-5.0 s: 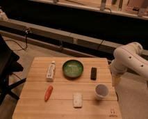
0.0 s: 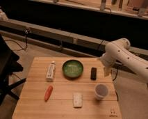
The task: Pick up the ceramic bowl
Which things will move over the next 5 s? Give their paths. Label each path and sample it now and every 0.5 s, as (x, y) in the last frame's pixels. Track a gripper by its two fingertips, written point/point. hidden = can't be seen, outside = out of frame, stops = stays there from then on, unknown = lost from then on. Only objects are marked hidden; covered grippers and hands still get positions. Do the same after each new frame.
robot's right gripper: (105, 76)/(98, 61) (104, 75)/(96, 61) (102, 74)/(95, 61) (100, 74)/(92, 60) (99, 74)/(90, 60) (97, 73)/(88, 60) (95, 73)/(86, 61) (94, 73)/(85, 61) (92, 74)/(83, 62) (91, 74)/(81, 63) (90, 75)/(80, 64)

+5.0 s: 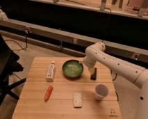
robot's right gripper: (90, 75)/(80, 64) (90, 75)/(80, 65) (89, 75)/(79, 66) (88, 76)/(78, 66) (88, 76)/(77, 66) (87, 76)/(76, 67) (87, 76)/(76, 67) (87, 76)/(76, 67) (87, 76)/(77, 67) (87, 76)/(77, 68) (83, 72)/(80, 70)

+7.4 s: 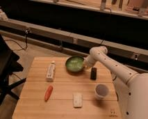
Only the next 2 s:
green ceramic bowl: (75, 64) (75, 64) (75, 63) (74, 60) (74, 58)
robot's right gripper: (86, 70)/(82, 68) (84, 68)/(84, 68) (84, 67)/(83, 66) (83, 64)/(83, 63) (83, 64)/(83, 63)

